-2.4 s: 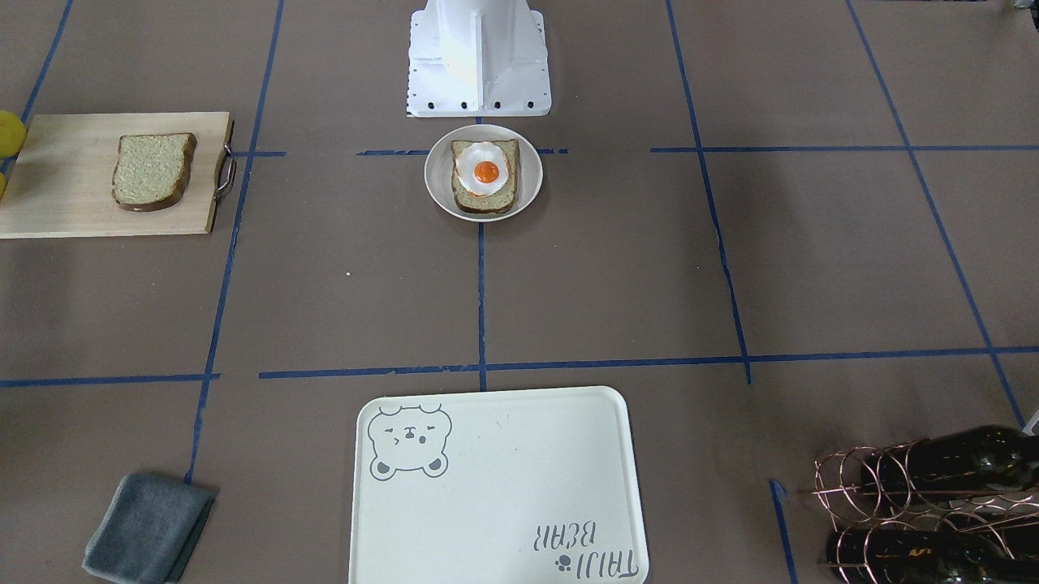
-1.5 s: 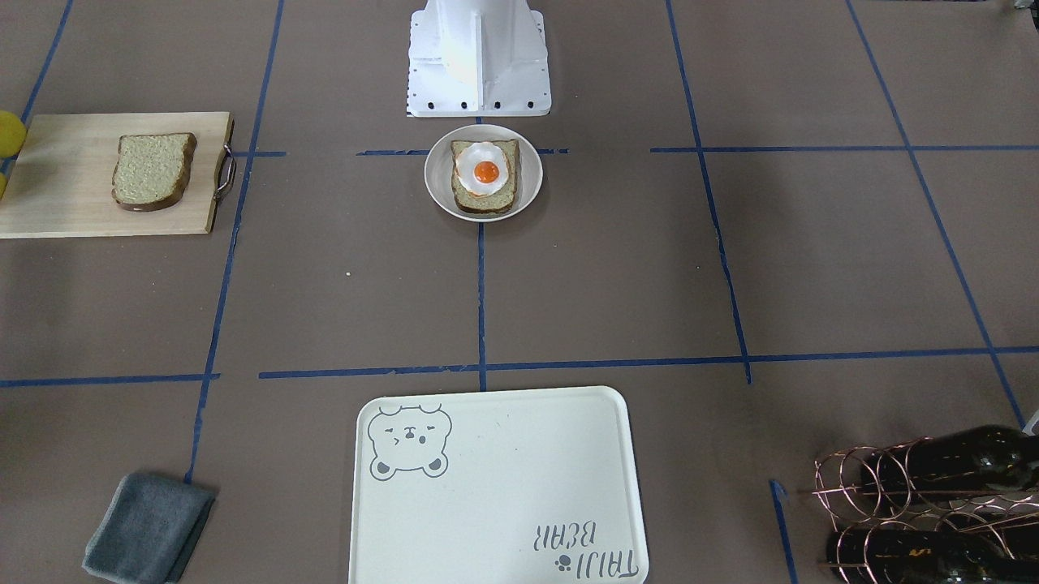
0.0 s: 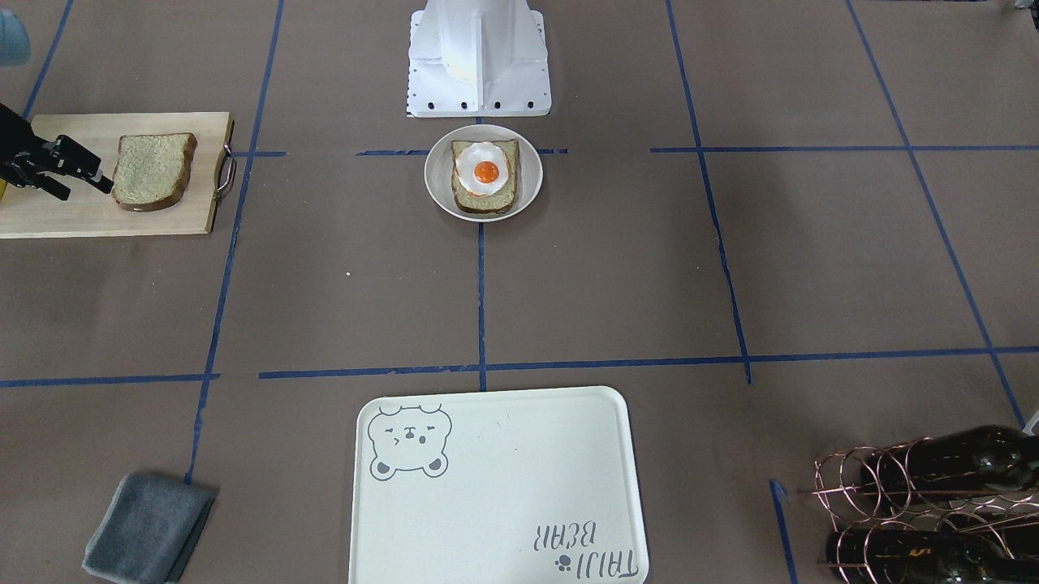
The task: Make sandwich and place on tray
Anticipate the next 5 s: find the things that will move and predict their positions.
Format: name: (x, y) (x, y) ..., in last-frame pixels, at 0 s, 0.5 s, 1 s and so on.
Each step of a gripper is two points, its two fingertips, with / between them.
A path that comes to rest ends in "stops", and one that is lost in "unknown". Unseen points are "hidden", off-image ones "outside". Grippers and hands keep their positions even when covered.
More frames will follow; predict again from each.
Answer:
plain bread slice: (153, 170) (153, 170) (153, 170) (153, 170) (161, 170) (214, 169) (283, 169) (423, 169) (475, 162) (490, 160) (494, 161)
robot's left gripper: outside outside outside outside outside outside outside outside outside outside/(1024, 215) (953, 248)/(897, 216)
robot's right gripper: (110, 190)/(69, 196) (126, 178)/(92, 185) (136, 170)/(108, 175) (137, 169)/(120, 172) (127, 168)/(124, 169) (150, 155)/(148, 156) (255, 159)/(254, 159) (401, 163)/(399, 164) (455, 154)/(453, 154) (463, 152)/(461, 152) (477, 153)/(452, 161)

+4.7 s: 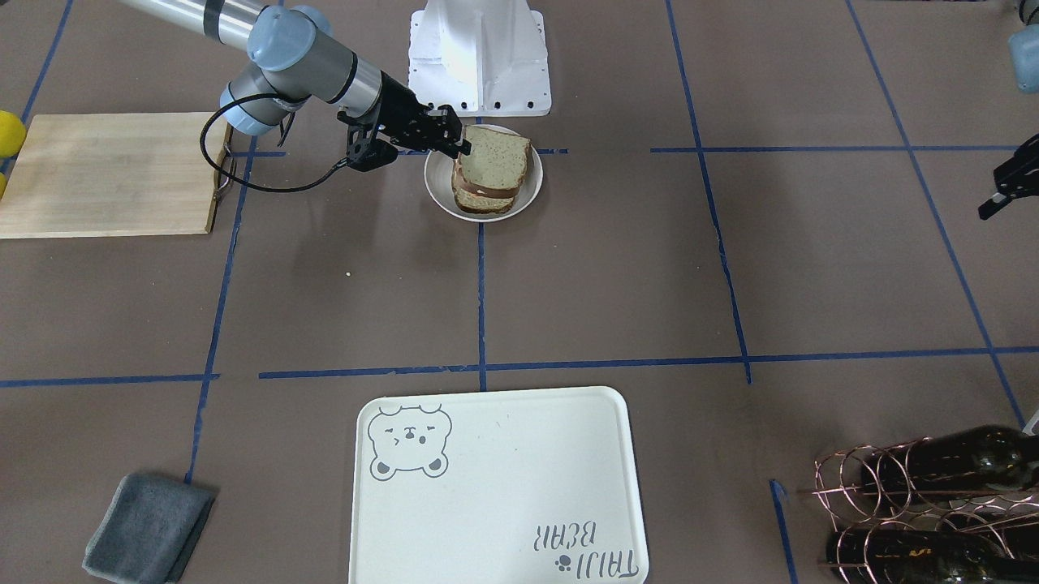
plain bread slice: (494, 161) (494, 161) (494, 161) (494, 161) (494, 161) (494, 161) (494, 161) (488, 164) (471, 172) (459, 192) (480, 284)
round white plate: (482, 172) (482, 172) (482, 172) (482, 172) (482, 172) (482, 172) (482, 172) (476, 175) (459, 186) (446, 206) (471, 300)
bread slice with fried egg: (484, 175) (484, 175) (484, 175) (484, 175) (484, 175) (484, 175) (484, 175) (477, 179) (459, 189) (446, 209) (470, 302)
robot's left gripper: outside/(984, 217) (879, 235)/(830, 204) (703, 168)/(661, 147) (595, 157)/(554, 150) (562, 172)/(541, 170) (551, 172)/(535, 171) (545, 172)/(529, 171) (535, 169)/(527, 169) (509, 156)/(508, 156) (502, 187)/(500, 187) (524, 262)/(522, 263)
robot's right gripper: (467, 153)/(463, 154) (472, 156)/(437, 167) (372, 201)/(337, 206) (243, 231)/(208, 234) (225, 235)/(190, 238) (223, 236)/(187, 239) (222, 236)/(186, 239) (219, 234)/(184, 238) (217, 234)/(182, 237) (207, 230)/(172, 233) (187, 219)/(154, 223)

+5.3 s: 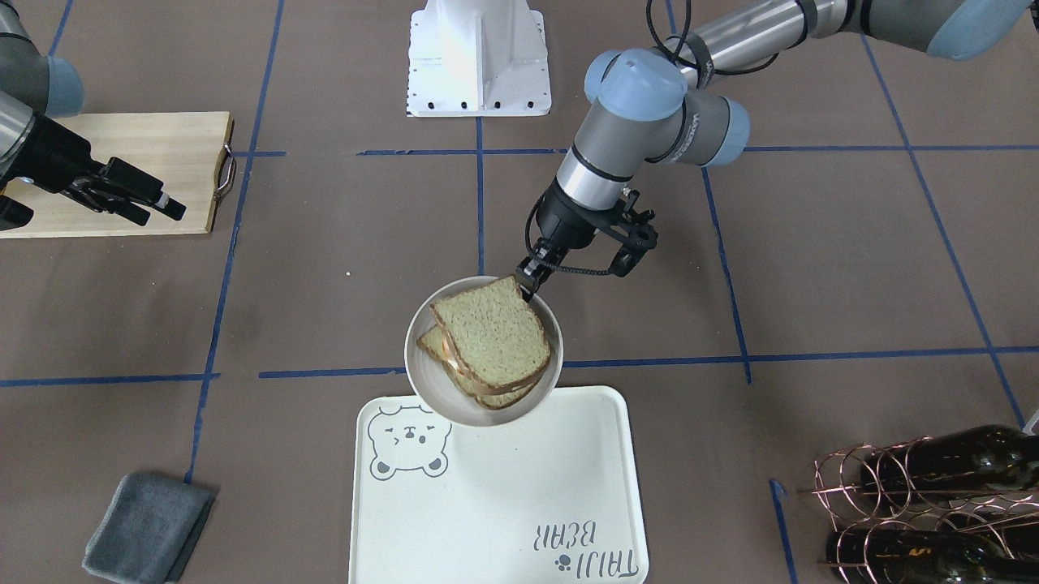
plain bread slice: (492, 334) (500, 394) (508, 454) (511, 486) stops
round white plate: (484, 350) (493, 410) (502, 469) (506, 499) stops
bread slice with fried egg: (482, 352) (491, 411) (500, 470) (503, 500) stops
robot's left gripper: (523, 319)/(522, 320) (529, 390)/(527, 392) (531, 423)/(530, 425) (534, 434)/(533, 436) (544, 425)/(537, 433) (588, 346)/(579, 352) (723, 284)/(709, 284) (929, 273)/(910, 269) outside outside outside
robot's right gripper: (183, 216)/(150, 222) (185, 222)/(152, 227) (185, 225)/(152, 229) (186, 224)/(152, 229) (186, 224)/(153, 229) (171, 227)/(138, 231) (95, 244)/(56, 249) outside outside outside outside

